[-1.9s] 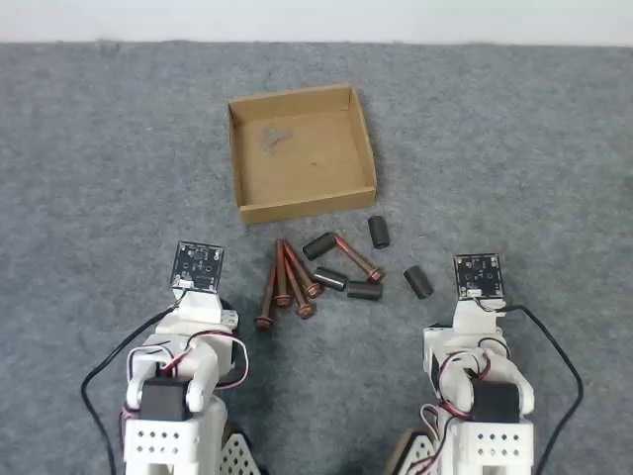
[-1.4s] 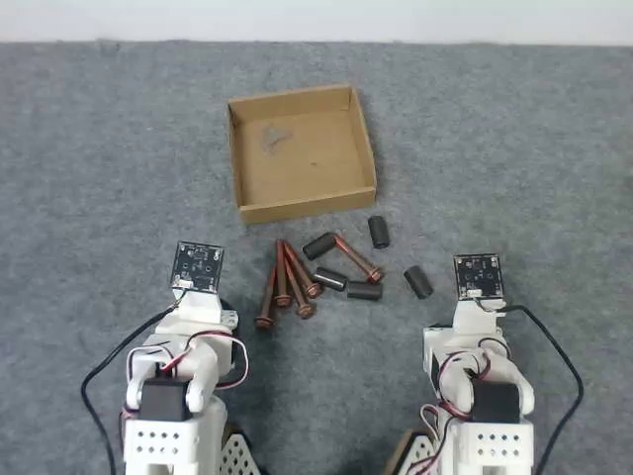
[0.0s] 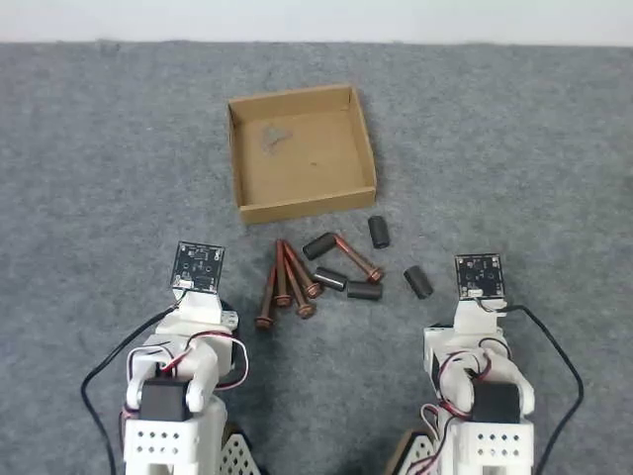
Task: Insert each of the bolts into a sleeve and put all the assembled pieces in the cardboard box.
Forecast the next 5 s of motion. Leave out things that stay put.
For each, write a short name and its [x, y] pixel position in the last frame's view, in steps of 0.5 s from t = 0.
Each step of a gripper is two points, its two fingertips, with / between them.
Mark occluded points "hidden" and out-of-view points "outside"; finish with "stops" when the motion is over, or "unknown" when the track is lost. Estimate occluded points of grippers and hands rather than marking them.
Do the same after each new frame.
left gripper: [208, 300]/[217, 300] [208, 300]/[217, 300] [208, 300]/[217, 300] [208, 300]/[217, 300] [208, 300]/[217, 300] [208, 299]/[217, 299] [208, 297]/[217, 297] [208, 296]/[217, 296] [217, 256]/[226, 256] [216, 246]/[224, 246] [216, 237]/[225, 237]
right gripper: [452, 326]/[463, 326] [453, 291]/[467, 290] [445, 258]/[469, 256] [431, 268]/[456, 261] [416, 278]/[444, 266] [413, 282]/[439, 269] [413, 284]/[435, 272] [413, 287]/[432, 275] stops

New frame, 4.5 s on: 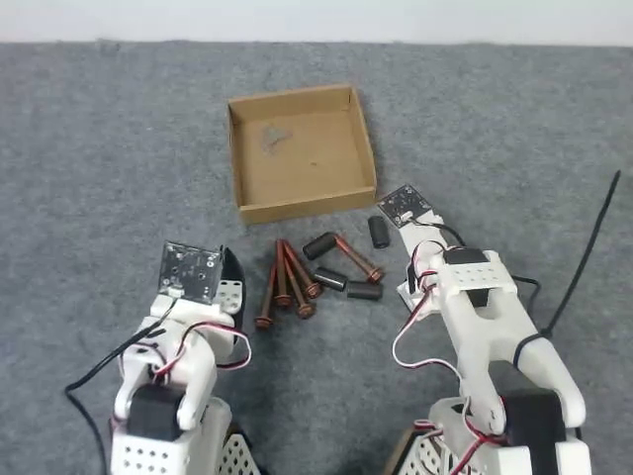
copper bolt: [282, 273] [282, 273] [282, 273] [282, 273] [282, 273] [276, 273] [255, 267] [235, 261] [177, 262] [163, 263] [163, 263]
copper bolt: [267, 298] [267, 298] [267, 298] [267, 298] [267, 298] [263, 298] [251, 296] [239, 293] stops
left gripper: [216, 246]/[224, 246] [216, 237]/[225, 237] [242, 246]/[261, 246] [258, 249]/[293, 248] [262, 253]/[296, 252] [267, 257]/[300, 254] [242, 253]/[269, 247] [218, 249]/[238, 239] [156, 256]/[174, 243] [118, 252]/[139, 241] [129, 265]/[158, 278]

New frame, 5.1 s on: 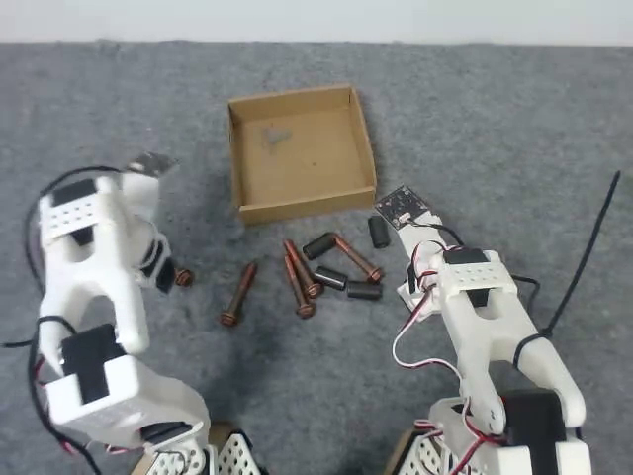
copper bolt: [163, 263] [164, 262] [169, 256] [176, 245] hidden hidden hidden hidden hidden hidden hidden
left gripper: [133, 269]/[164, 288] [145, 273]/[171, 289] [159, 265]/[185, 277] [171, 246]/[197, 256] [188, 246]/[213, 257] [192, 237]/[218, 245] [191, 218]/[218, 224] [179, 207]/[206, 210] [169, 195]/[194, 209] [171, 211]/[197, 226] [172, 201]/[201, 211]

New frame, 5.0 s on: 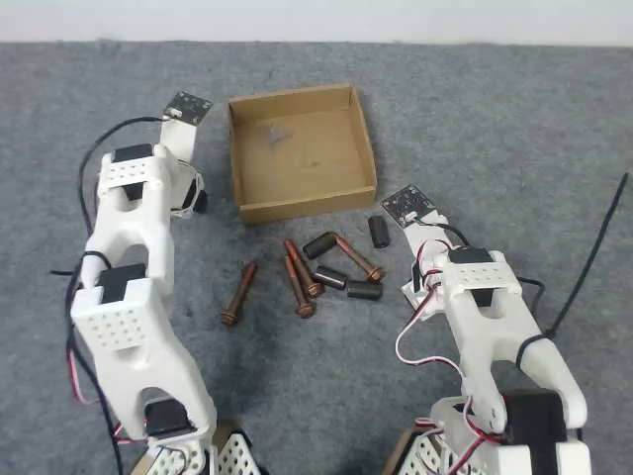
copper bolt: hidden hidden [162, 215] [164, 215] [167, 218] [177, 221] [189, 222] [186, 222] stops
left gripper: [172, 201]/[201, 211] [165, 197]/[193, 206] [162, 190]/[189, 199] [165, 189]/[192, 197] [168, 199]/[194, 203] [174, 199]/[198, 192] [180, 199]/[203, 189] [174, 199]/[196, 196] [173, 202]/[194, 200] [173, 207]/[194, 205] [173, 210]/[194, 208]

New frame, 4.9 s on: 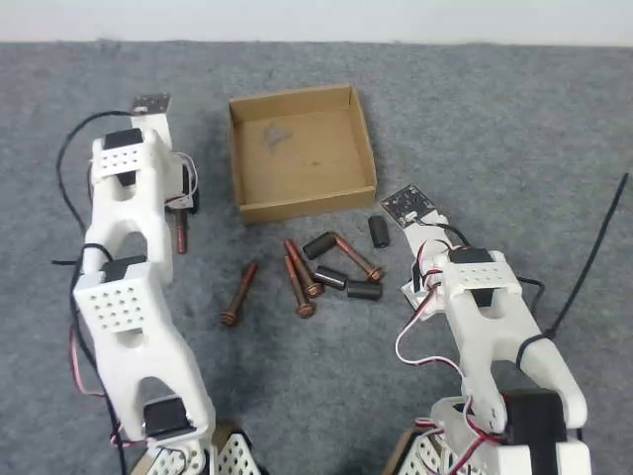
copper bolt: [182, 223] [181, 223] [181, 223] [180, 224] [182, 225] [183, 233] stops
black sleeve: hidden hidden hidden hidden hidden hidden [420, 229] [417, 154] [380, 155] [335, 174] [313, 196]
left gripper: [173, 212]/[194, 210] [172, 204]/[193, 201] [172, 211]/[192, 208] [174, 210]/[188, 209] [175, 210]/[188, 209] [175, 220]/[188, 218] stops
right gripper: [416, 286]/[435, 274] [416, 286]/[435, 274] [416, 286]/[435, 274] [416, 286]/[435, 274] [416, 286]/[435, 274] [415, 265]/[434, 255] [413, 234]/[432, 225] [408, 159]/[428, 152] [371, 161]/[391, 154] [325, 181]/[346, 174] [303, 203]/[323, 196]

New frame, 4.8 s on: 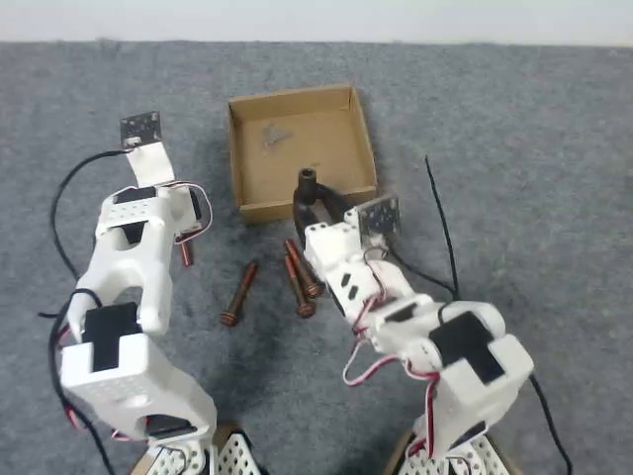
copper bolt: [183, 236] [183, 236] [186, 229] [200, 194] [214, 158] [227, 160] [240, 185] [252, 210] [270, 217] stops
black sleeve: [308, 185] [320, 211] [330, 233] [330, 233] [330, 233] [321, 240] [305, 251] [290, 261] stops
left gripper: [173, 223]/[187, 220] [173, 223]/[187, 220] [176, 216]/[190, 213] [190, 182]/[204, 180] [203, 147]/[218, 148] [216, 149]/[231, 151] [228, 175]/[244, 177] [240, 201]/[257, 204] [260, 209]/[277, 213] stops
right gripper: [298, 193]/[318, 186] [310, 219]/[331, 211] [320, 241]/[340, 231] [320, 241]/[340, 231] [320, 241]/[340, 231] [311, 248]/[331, 238] [296, 259]/[315, 248] [281, 269]/[300, 258] stops

